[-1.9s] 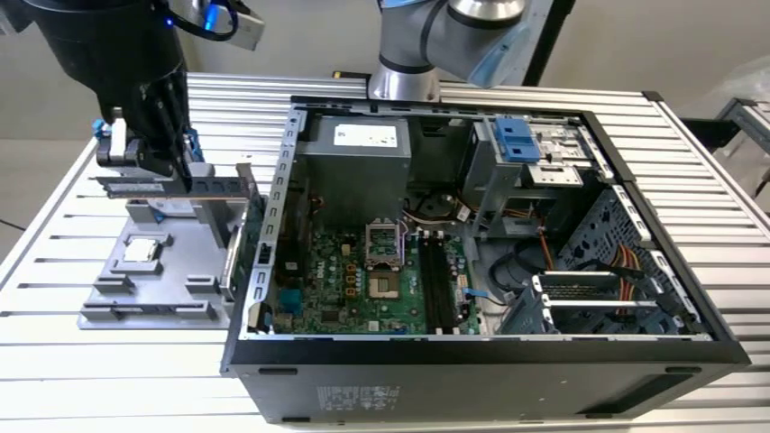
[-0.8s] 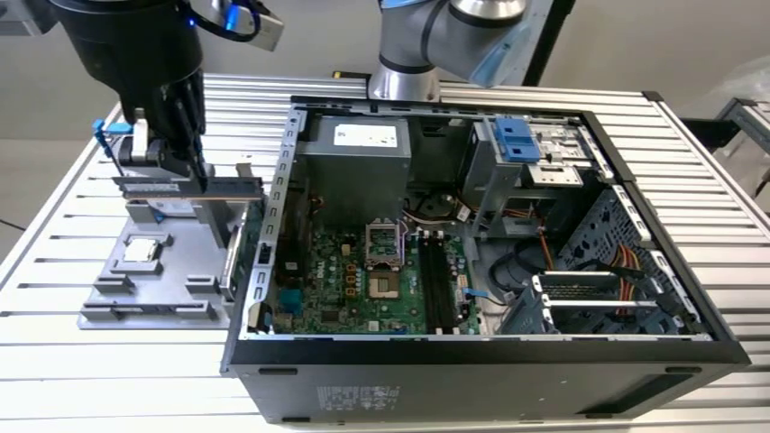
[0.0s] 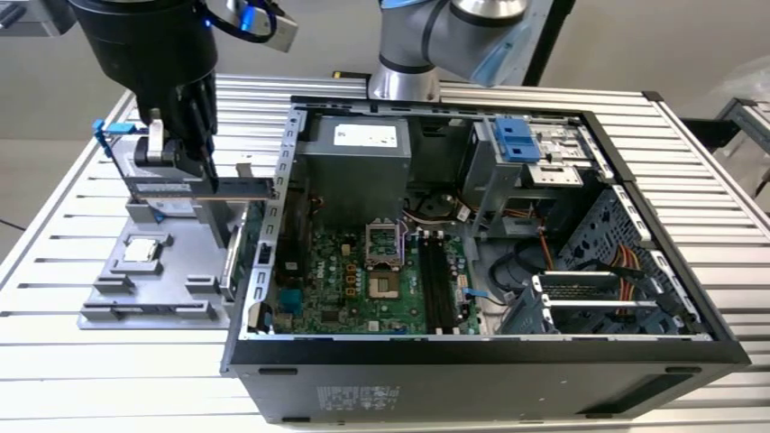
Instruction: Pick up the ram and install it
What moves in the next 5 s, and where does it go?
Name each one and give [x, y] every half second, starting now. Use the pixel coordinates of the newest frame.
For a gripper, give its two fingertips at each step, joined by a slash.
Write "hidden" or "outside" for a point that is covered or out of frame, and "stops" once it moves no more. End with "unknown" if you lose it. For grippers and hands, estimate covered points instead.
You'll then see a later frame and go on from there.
RAM stick: [201, 189] [207, 189] [213, 189] [220, 189] [227, 189] [234, 189] [242, 189] [250, 189] [257, 189] [263, 189] [270, 189]
gripper: [207, 187]/[207, 187] [213, 188]/[213, 188] [218, 188]/[218, 188] [226, 188]/[226, 188] [234, 188]/[234, 188] [242, 188]/[242, 188] [250, 188]/[250, 188] [257, 188]/[257, 188] [264, 188]/[264, 188] [270, 188]/[270, 188] [277, 188]/[277, 188]

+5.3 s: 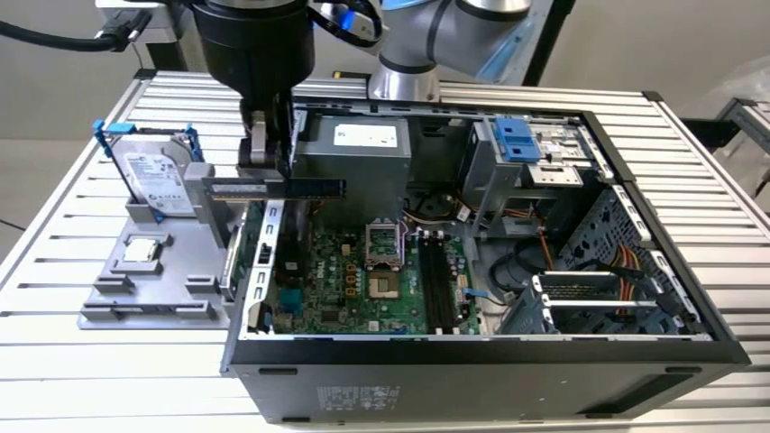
RAM stick: [274, 189] [282, 189] [289, 189] [296, 189] [304, 189] [310, 189] [316, 189] [322, 189] [328, 189] [334, 189] [340, 189]
gripper: [281, 188]/[281, 188] [288, 189]/[288, 189] [295, 189]/[295, 189] [302, 189]/[302, 189] [309, 189]/[309, 189] [316, 189]/[316, 189] [322, 189]/[322, 189] [328, 189]/[328, 189] [335, 189]/[335, 189] [341, 189]/[341, 189] [348, 189]/[348, 189]

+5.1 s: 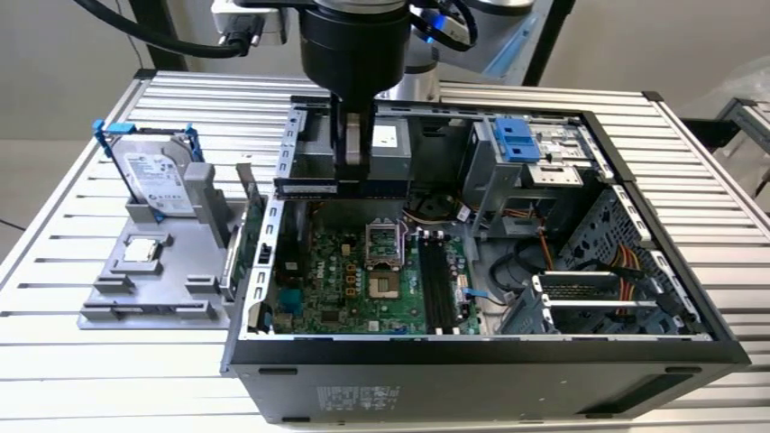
RAM stick: [342, 189] [349, 189] [358, 189] [367, 189] [374, 189] [381, 189] [388, 189] [394, 189] [399, 189] [405, 189] [410, 189]
gripper: [349, 189]/[349, 189] [357, 190]/[357, 190] [366, 190]/[366, 190] [375, 190]/[375, 190] [382, 190]/[382, 190] [388, 190]/[388, 190] [394, 190]/[394, 190] [399, 190]/[399, 190] [405, 190]/[405, 190] [410, 190]/[410, 190] [416, 190]/[416, 190]

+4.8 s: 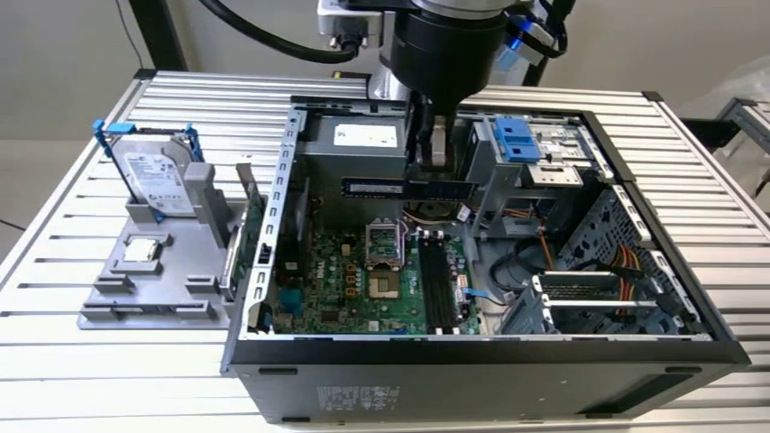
RAM stick: [408, 189] [414, 189] [419, 189] [424, 189] [430, 190] [437, 190] [444, 190] [449, 189] [454, 189] [458, 188] [462, 186]
gripper: [413, 190]/[413, 190] [419, 190]/[419, 190] [423, 190]/[423, 190] [428, 190]/[428, 190] [434, 190]/[434, 190] [442, 190]/[442, 190] [448, 191]/[448, 191] [454, 191]/[454, 191] [459, 191]/[459, 191] [463, 191]/[463, 191] [466, 189]/[466, 189]

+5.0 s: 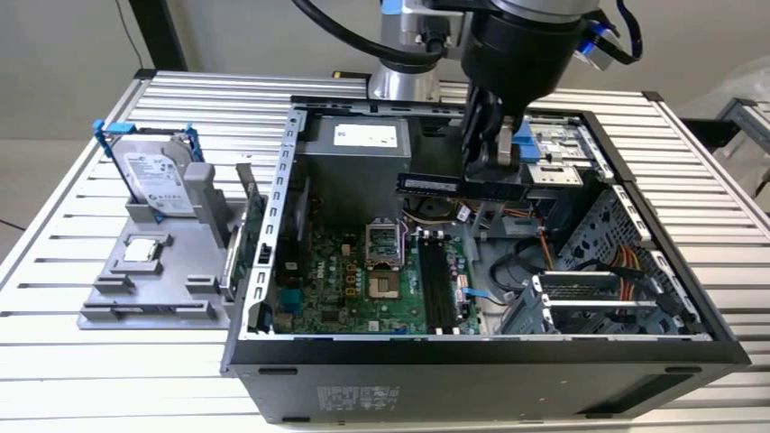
RAM stick: [462, 186] [467, 182] [471, 178] [476, 175] [481, 176] [484, 176] stops
gripper: [466, 189]/[466, 189] [470, 184]/[470, 184] [474, 179]/[474, 179] [480, 177]/[480, 177] [484, 177]/[484, 177] [487, 177]/[487, 177] stops

